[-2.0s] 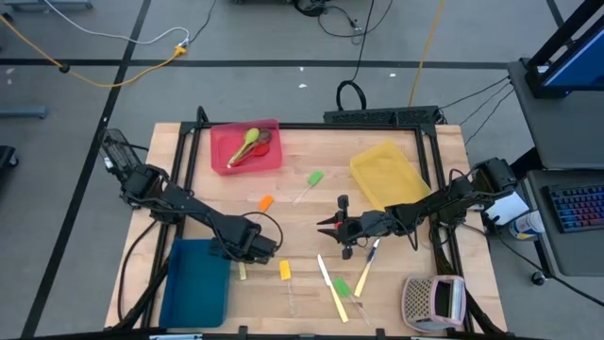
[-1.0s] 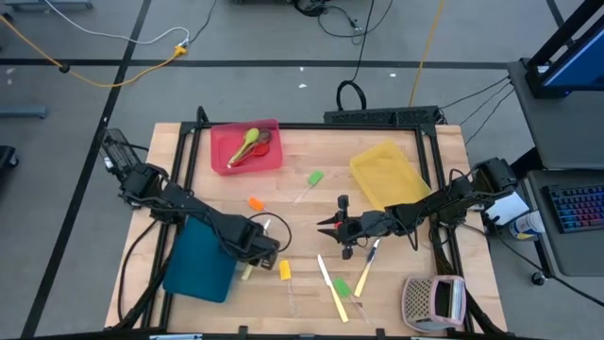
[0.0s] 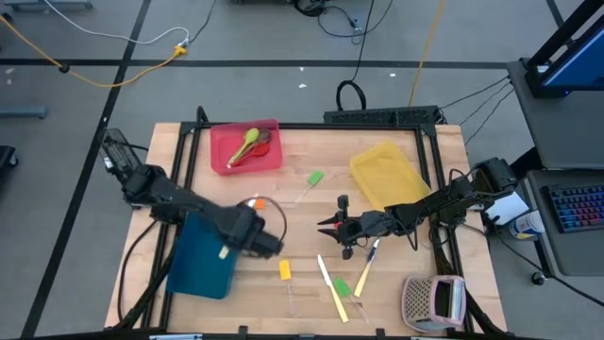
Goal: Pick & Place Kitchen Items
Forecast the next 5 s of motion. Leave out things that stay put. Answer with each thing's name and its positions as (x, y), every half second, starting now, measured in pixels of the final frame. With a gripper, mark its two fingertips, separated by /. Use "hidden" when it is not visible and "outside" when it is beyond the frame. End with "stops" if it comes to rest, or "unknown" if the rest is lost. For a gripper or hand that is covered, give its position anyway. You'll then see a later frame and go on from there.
yellow-handled knife: (239, 227) (210, 248) (209, 246) (208, 251) (207, 255) stops
yellow-handled knife: (368, 267) (368, 267) (368, 267) (368, 267) (368, 267) (368, 267) (368, 267) (368, 267) (368, 267) (366, 265) (353, 252)
robot's left gripper: (228, 236)/(231, 238) (198, 256)/(202, 258) (196, 255)/(201, 257) (190, 262)/(201, 266) (241, 224)/(249, 228) (255, 205)/(263, 213) (255, 182)/(263, 190) (253, 158)/(262, 163) (262, 159)/(271, 164) (264, 165)/(272, 171) (268, 183)/(275, 191)
robot's right gripper: (317, 229)/(317, 224) (317, 229)/(317, 224) (317, 229)/(317, 224) (317, 229)/(317, 224) (317, 229)/(317, 224) (317, 231)/(317, 221) (340, 251)/(337, 241) (364, 282)/(358, 273) (367, 284)/(359, 276) (362, 278)/(358, 274) (338, 262)/(336, 258)

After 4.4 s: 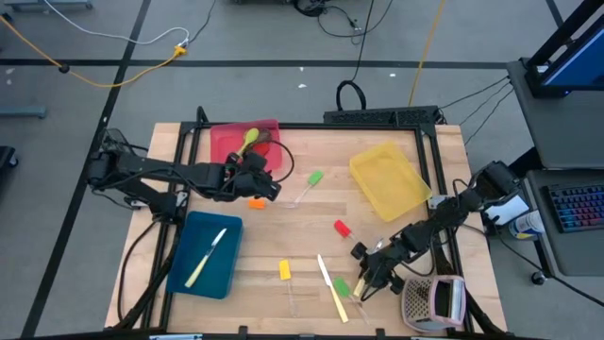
yellow-handled knife: (368, 267) (356, 254) (344, 241) (331, 229) (317, 236) (318, 237) (320, 237) (323, 235) (327, 227) stops
robot's left gripper: (263, 163)/(272, 169) (268, 179)/(275, 186) (274, 203)/(280, 212) (292, 228)/(292, 240) (298, 234)/(299, 246) (296, 235)/(296, 247) (290, 231)/(290, 243) (281, 226)/(283, 236) (297, 232)/(297, 243) (305, 188)/(306, 196) (296, 226)/(294, 234)
robot's right gripper: (363, 280)/(358, 275) (344, 269)/(342, 264) (319, 230)/(319, 225) (308, 232)/(308, 228) (293, 240)/(293, 236) (295, 242)/(295, 238) (300, 240)/(300, 236) (303, 237)/(303, 233) (306, 225)/(308, 221) (307, 224)/(308, 220) (308, 219)/(309, 216)

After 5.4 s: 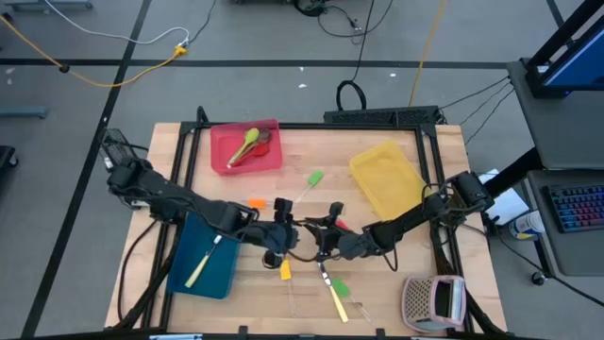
teal tray: (205, 255) (205, 255) (205, 255) (205, 255) (205, 255) (205, 255) (203, 260) (199, 268) (199, 271) (201, 268) (204, 262)
yellow-handled knife: (206, 258) (206, 258) (206, 258) (206, 258) (206, 258) (206, 258) (204, 261) (201, 268) stops
yellow-handled knife: (325, 224) (324, 223) (315, 221) (305, 218) (296, 216) (262, 218) (224, 222) (208, 242) (208, 257) (211, 262) (208, 253)
robot's left gripper: (302, 225)/(300, 238) (304, 215)/(303, 228) (302, 216)/(301, 223) (302, 216)/(301, 222) (293, 219)/(293, 225) (265, 217)/(266, 223) (216, 219)/(220, 224) (212, 229)/(216, 234) (210, 248)/(213, 253) (194, 258)/(199, 263) (189, 263)/(194, 267)
robot's right gripper: (304, 223)/(305, 219) (304, 223)/(306, 220) (304, 223)/(306, 219) (304, 222)/(306, 217) (305, 224)/(308, 215) (304, 224)/(308, 214) (304, 223)/(308, 214) (304, 223)/(308, 214) (304, 223)/(308, 213) (301, 235)/(302, 225) (299, 224)/(301, 214)

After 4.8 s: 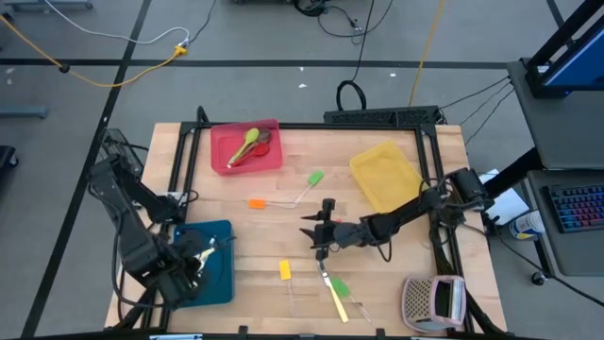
yellow-handled knife: (209, 253) (208, 252) (208, 252) (211, 252) (218, 255) stops
robot's left gripper: (188, 259)/(193, 263) (176, 274)/(182, 277) (182, 255)/(187, 257) (193, 264)/(200, 267) (220, 265)/(226, 270) (231, 258)/(237, 263) (250, 240)/(255, 247) (273, 231)/(276, 241) (285, 208)/(287, 218) (285, 186)/(289, 194) (287, 191)/(291, 200)
robot's right gripper: (299, 228)/(301, 217) (299, 223)/(301, 213) (296, 226)/(297, 216) (296, 226)/(297, 216) (296, 226)/(297, 216) (295, 229)/(295, 219) (307, 245)/(306, 236) (313, 268)/(311, 259) (317, 285)/(317, 275) (327, 302)/(330, 295) (340, 297)/(343, 290)

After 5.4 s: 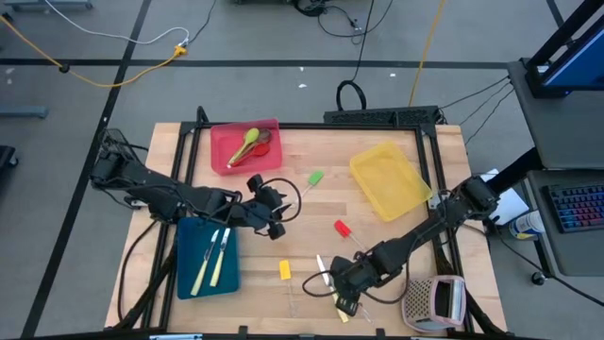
yellow-handled knife: (332, 288) (332, 288) (331, 288) (325, 281) (322, 262) (317, 253) (316, 252) (316, 252) (315, 250) (307, 246) (307, 232)
green spatula: (351, 299) hidden hidden hidden hidden (343, 290) stops
robot's left gripper: (287, 195)/(291, 203) (286, 203)/(291, 212) (286, 210)/(289, 219) (286, 209)/(289, 219) (286, 205)/(290, 214) (288, 218)/(291, 227) (284, 239)/(286, 249) stops
robot's right gripper: (341, 296)/(344, 290) (336, 300)/(339, 293) (334, 303)/(337, 296) (331, 283)/(333, 277) (324, 259)/(325, 255) (319, 256)/(319, 256) (315, 260)/(316, 256) (322, 259)/(323, 249) (329, 254)/(330, 249) (316, 251)/(317, 248) (317, 239)/(318, 235)

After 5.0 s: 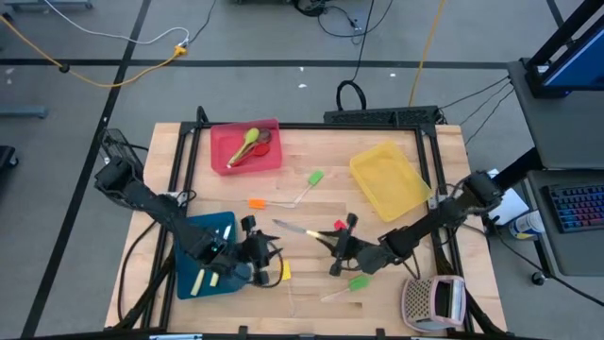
yellow-handled knife: (307, 232) (314, 242) (313, 242) (307, 238) (302, 242) (293, 238) (280, 238) (275, 237) (275, 238) (277, 241) (280, 246)
robot's left gripper: (281, 238)/(284, 248) (262, 245)/(265, 256) (253, 245)/(256, 255) (250, 250)/(249, 257) (246, 241)/(245, 246) (263, 226)/(263, 229) (266, 235)/(265, 239) (270, 230)/(268, 243) (291, 234)/(289, 248) stops
robot's right gripper: (317, 239)/(318, 235) (326, 248)/(327, 243) (324, 246)/(326, 242) (320, 245)/(321, 241) (318, 248)/(319, 243) (303, 242)/(303, 237) (288, 245)/(288, 240) (288, 241)/(288, 237) (288, 238)/(289, 233) (289, 244)/(290, 239) (293, 247)/(294, 242)

